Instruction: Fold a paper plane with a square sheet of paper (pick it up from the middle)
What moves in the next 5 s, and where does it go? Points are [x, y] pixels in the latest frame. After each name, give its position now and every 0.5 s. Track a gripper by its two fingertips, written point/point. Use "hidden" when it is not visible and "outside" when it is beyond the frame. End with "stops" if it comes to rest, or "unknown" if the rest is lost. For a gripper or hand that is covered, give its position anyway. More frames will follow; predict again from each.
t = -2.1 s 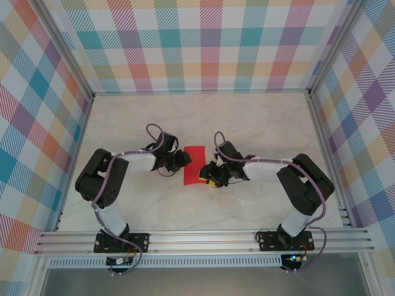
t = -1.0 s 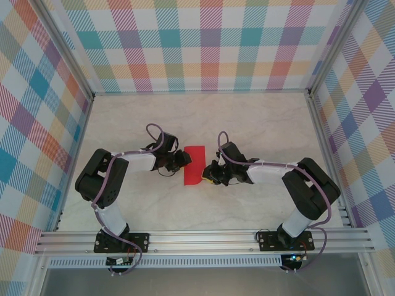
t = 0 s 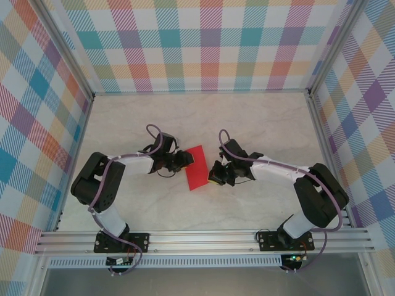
robot's left gripper: [189, 164]/[193, 161] [188, 166]/[191, 164] [187, 165]/[191, 163] [186, 164]/[189, 163] [185, 159]/[189, 157] [185, 163]/[187, 162] [185, 163]/[187, 162] [185, 163]/[187, 162] [186, 163]/[187, 162] [186, 163]/[188, 162] [177, 156]/[180, 154]
robot's right gripper: [209, 180]/[209, 180] [199, 172]/[199, 172] [196, 171]/[196, 171] [193, 170]/[193, 170] [193, 171]/[193, 171] [192, 169]/[192, 169] [191, 169]/[191, 169] [190, 169]/[190, 169] stops

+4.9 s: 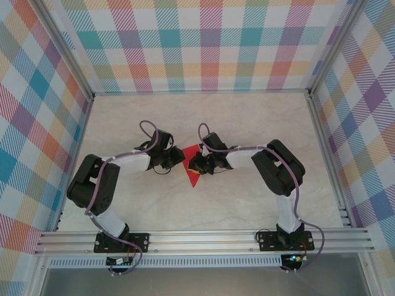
robot's left gripper: [180, 160]/[183, 158] [176, 162]/[178, 161] [180, 163]/[182, 161] [187, 165]/[187, 165] [188, 169]/[188, 169] stops
robot's right gripper: [189, 169]/[191, 170] [188, 168]/[191, 170] [190, 169]/[191, 170] [190, 169]/[190, 169] [190, 169]/[190, 169] [190, 170]/[190, 170] [190, 170]/[190, 170] [190, 170]/[190, 170] [191, 170]/[191, 170] [194, 179]/[194, 179] [195, 181]/[195, 181]

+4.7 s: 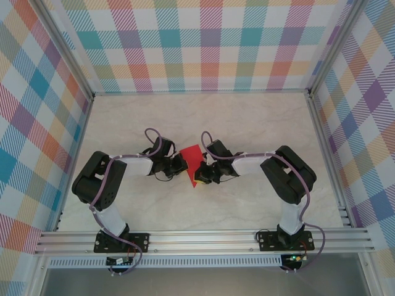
robot's left gripper: [188, 169]/[188, 169] [188, 169]/[188, 169] [188, 169]/[188, 169] [188, 169]/[188, 169] [188, 169]/[188, 169] [188, 169]/[188, 169] [188, 169]/[188, 169] [188, 169]/[189, 169] [189, 167]/[190, 166] [193, 182]/[194, 182] [195, 184]/[195, 184]

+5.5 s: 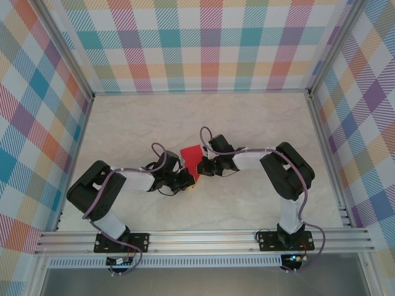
red paper sheet: [194, 163] [194, 163] [194, 163] [194, 163] [195, 162] [198, 161] [201, 159] [202, 158] [208, 165] [213, 168] [212, 168]
robot's left gripper: [195, 184]/[195, 184] [195, 184]/[195, 184] [194, 184]/[194, 184] [188, 176]/[193, 173] [187, 176]/[191, 174] [186, 176]/[190, 174] [183, 172]/[193, 169] [174, 164]/[187, 162] [171, 168]/[188, 168] [177, 176]/[194, 181] [188, 178]/[199, 186]
robot's right gripper: [198, 172]/[198, 172] [203, 165]/[203, 165] [209, 154]/[211, 154] [206, 163]/[213, 166] [199, 164]/[204, 166] [198, 166]/[199, 167] [205, 161]/[205, 161] [198, 157]/[198, 157] [207, 165]/[207, 165] [213, 171]/[213, 171] [210, 170]/[210, 170]

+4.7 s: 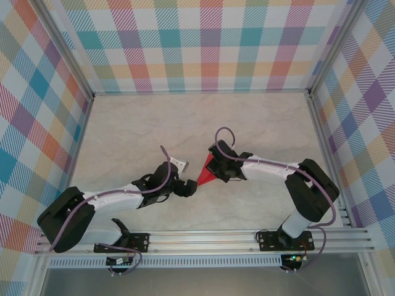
robot's left gripper: [179, 176]/[195, 183] [191, 178]/[200, 186] [199, 174]/[205, 181] [203, 177]/[205, 179] [203, 178]/[204, 178] [203, 179]/[203, 179] [203, 179]/[203, 180] [203, 175]/[207, 177] stops
robot's right gripper: [212, 170]/[212, 170] [210, 170]/[210, 170] [210, 171]/[210, 171] [209, 170]/[210, 171] [210, 159]/[218, 166] [216, 169]/[221, 172] [212, 170]/[216, 173] stops

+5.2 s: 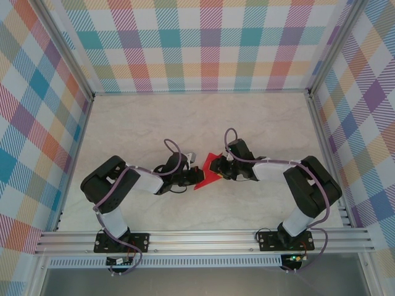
robot's left gripper: [204, 176]/[204, 176] [204, 175]/[204, 175] [203, 175]/[205, 174] [199, 179]/[202, 178] [199, 180]/[200, 180] [197, 179]/[201, 178] [196, 173]/[201, 171] [204, 173]/[208, 172] [208, 173]/[208, 173] [209, 174]/[210, 174] [211, 175]/[212, 175]
robot's right gripper: [210, 169]/[215, 172] [208, 166]/[213, 169] [208, 166]/[215, 169] [209, 165]/[216, 169] [209, 165]/[216, 169] [211, 165]/[217, 169] [212, 165]/[218, 169] [212, 165]/[218, 169] [212, 165]/[218, 169] [218, 167]/[225, 170] [216, 167]/[224, 171]

